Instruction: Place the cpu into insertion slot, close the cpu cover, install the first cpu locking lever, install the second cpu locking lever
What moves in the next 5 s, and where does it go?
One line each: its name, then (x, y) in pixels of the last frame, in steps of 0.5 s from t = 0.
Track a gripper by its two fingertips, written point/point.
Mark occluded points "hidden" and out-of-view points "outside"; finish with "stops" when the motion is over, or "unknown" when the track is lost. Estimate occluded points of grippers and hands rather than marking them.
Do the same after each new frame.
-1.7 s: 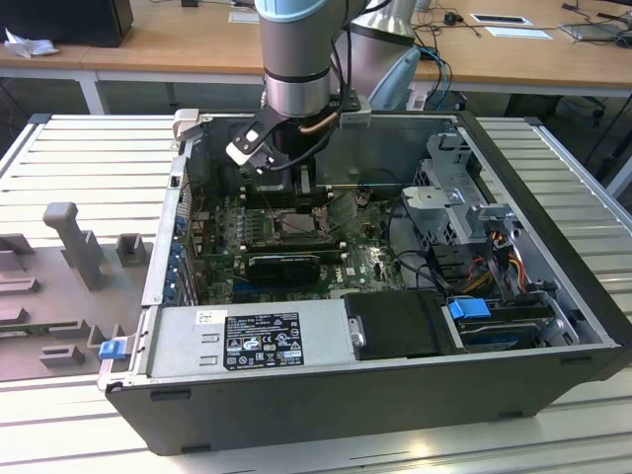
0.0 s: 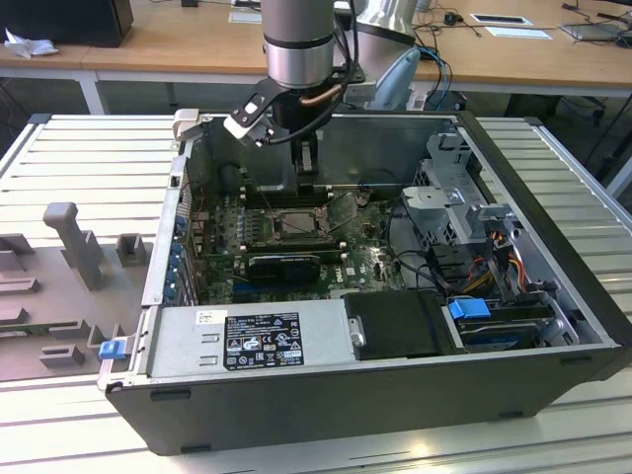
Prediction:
gripper: (306, 196)/(306, 196) (313, 196)/(313, 195) (320, 195)/(320, 195) (322, 195)/(322, 195) (325, 195)/(325, 195) (327, 195)/(327, 195) (330, 195)/(330, 195) (334, 194)/(334, 194) (339, 194)/(339, 194) (346, 194)/(346, 194) (354, 194)/(354, 193)

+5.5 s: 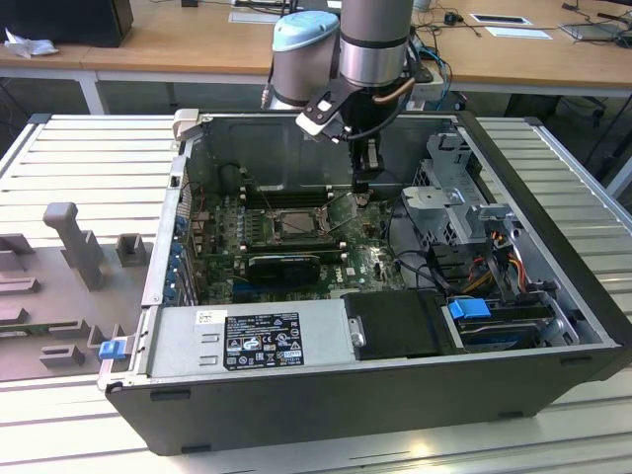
metal CPU socket cover: (340, 210) (340, 210) (340, 210) (340, 210) (340, 210) (339, 210) (339, 210) (339, 209) (331, 207) (327, 205) (326, 204)
gripper: (359, 193)/(359, 193) (365, 193)/(365, 193) (365, 194)/(365, 194) (365, 195)/(365, 195) (365, 196)/(365, 196) (367, 200)/(367, 200) (367, 203)/(367, 203) (363, 203)/(363, 203) (355, 202)/(355, 202) (347, 202)/(347, 202) (346, 203)/(346, 202)

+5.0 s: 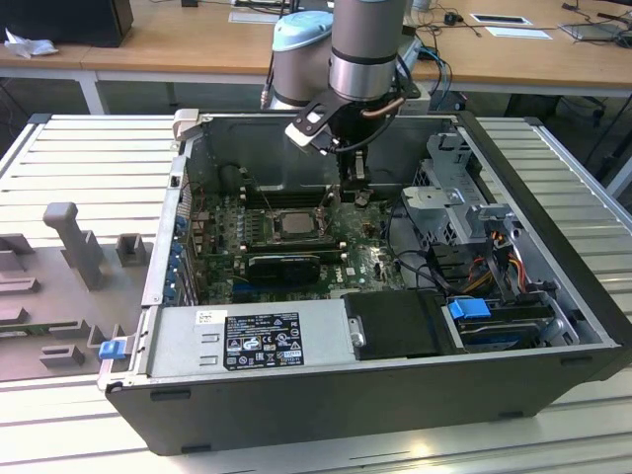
metal CPU socket cover: (326, 204) (323, 204) (313, 211) (299, 222) stops
gripper: (346, 203)/(346, 202) (341, 203)/(341, 203) (331, 204)/(330, 204) (322, 207)/(322, 206) (316, 209)/(316, 209) (307, 209)/(307, 209) (302, 209)/(302, 209) (302, 208)/(302, 208) (302, 207)/(302, 207) (302, 206)/(302, 206) (302, 201)/(302, 200)

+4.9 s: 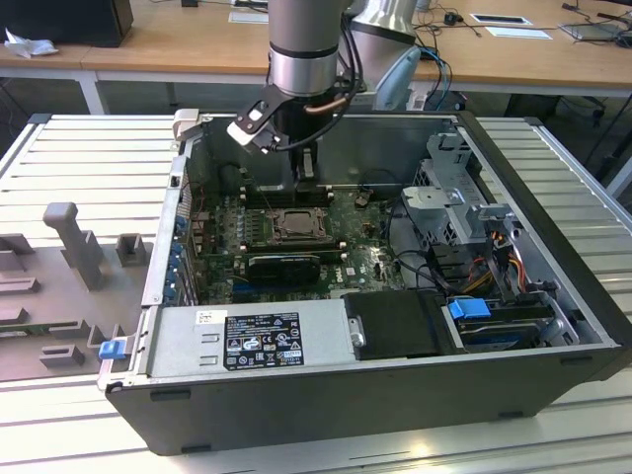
gripper: (302, 202)/(302, 202) (303, 197)/(302, 197) (303, 189)/(303, 189) stops

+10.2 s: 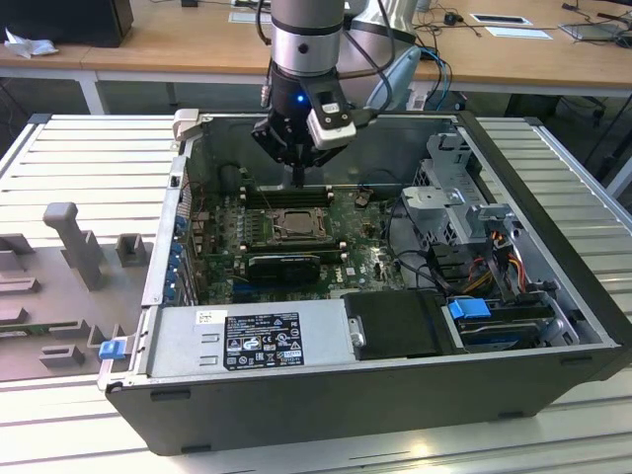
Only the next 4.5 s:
gripper: (299, 186)/(298, 186) (298, 186)/(298, 186) (298, 186)/(297, 186) (294, 187)/(294, 187) (290, 187)/(290, 187) (287, 187)/(287, 187) (283, 187)/(282, 187) (272, 188)/(272, 188) (259, 191)/(259, 191) (251, 195)/(251, 195)

